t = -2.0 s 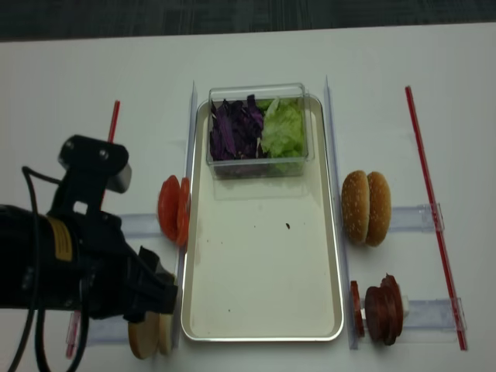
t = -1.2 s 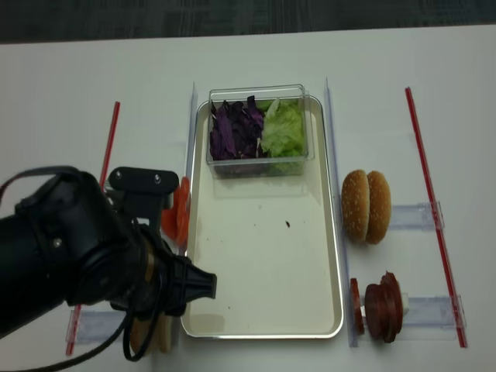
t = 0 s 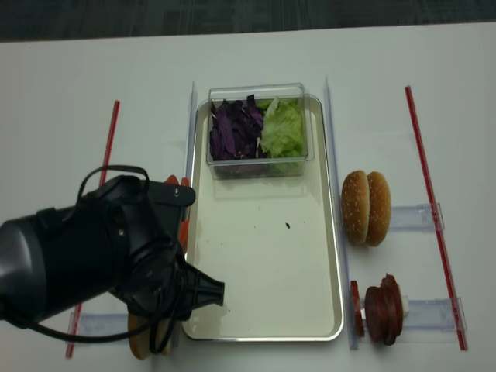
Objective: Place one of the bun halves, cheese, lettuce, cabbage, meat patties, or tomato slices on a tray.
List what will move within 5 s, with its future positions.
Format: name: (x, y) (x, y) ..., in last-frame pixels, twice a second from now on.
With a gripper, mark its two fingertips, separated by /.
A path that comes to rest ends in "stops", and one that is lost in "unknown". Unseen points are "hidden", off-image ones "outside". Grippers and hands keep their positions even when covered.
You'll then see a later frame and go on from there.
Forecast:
plain bun half: (166, 315) (166, 315) (166, 315) (166, 315) (168, 303) (183, 289) (212, 264) (233, 256) (251, 255) (259, 253) (255, 240)
black robot gripper: (184, 312)/(158, 307) (180, 311)/(159, 307) (176, 310)/(160, 307) (172, 309)/(160, 307) (175, 297)/(162, 296) (190, 280)/(177, 279) (214, 255)/(203, 257) (232, 247)/(221, 252) (248, 246)/(237, 252) (256, 243)/(246, 251) (252, 233)/(243, 241)

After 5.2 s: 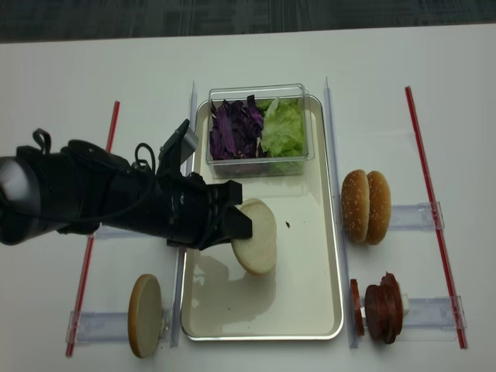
plain bun half: (254, 236) (259, 239) (262, 243) (260, 258) (258, 263) (256, 265) (251, 262) (249, 262) (251, 263) stops
black robot gripper: (251, 229)/(242, 237) (256, 232)/(247, 240) (259, 236)/(250, 244) (260, 249)/(249, 259) (265, 251)/(247, 266) (264, 256)/(244, 271) (260, 251)/(240, 268) (258, 253)/(237, 267) (263, 257)/(240, 269) (268, 261)/(243, 271) (263, 252)/(239, 259)

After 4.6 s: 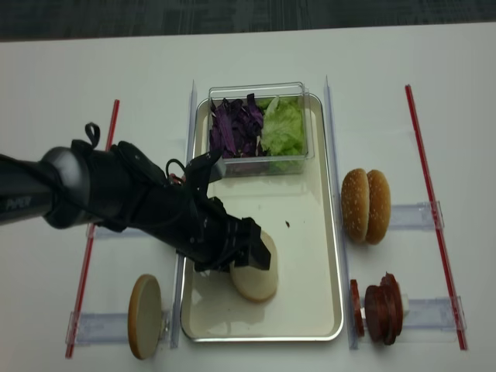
black robot gripper: (269, 262)/(243, 271) (260, 249)/(237, 254) (243, 242)/(221, 245) (217, 241)/(195, 244) (181, 244)/(160, 247) (137, 231)/(117, 236) (111, 228)/(89, 241) (92, 273)/(86, 254) (80, 318)/(83, 274) (71, 347)/(72, 292) (59, 365)/(55, 298)

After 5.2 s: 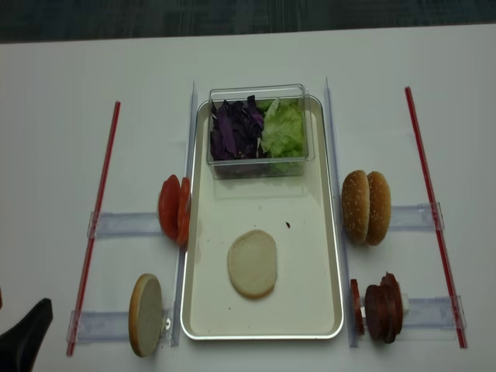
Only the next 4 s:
black robot gripper: (54, 370)/(48, 301) (43, 370)/(39, 306) (41, 370)/(38, 318) (46, 370)/(43, 335) (48, 370)/(45, 338) stops

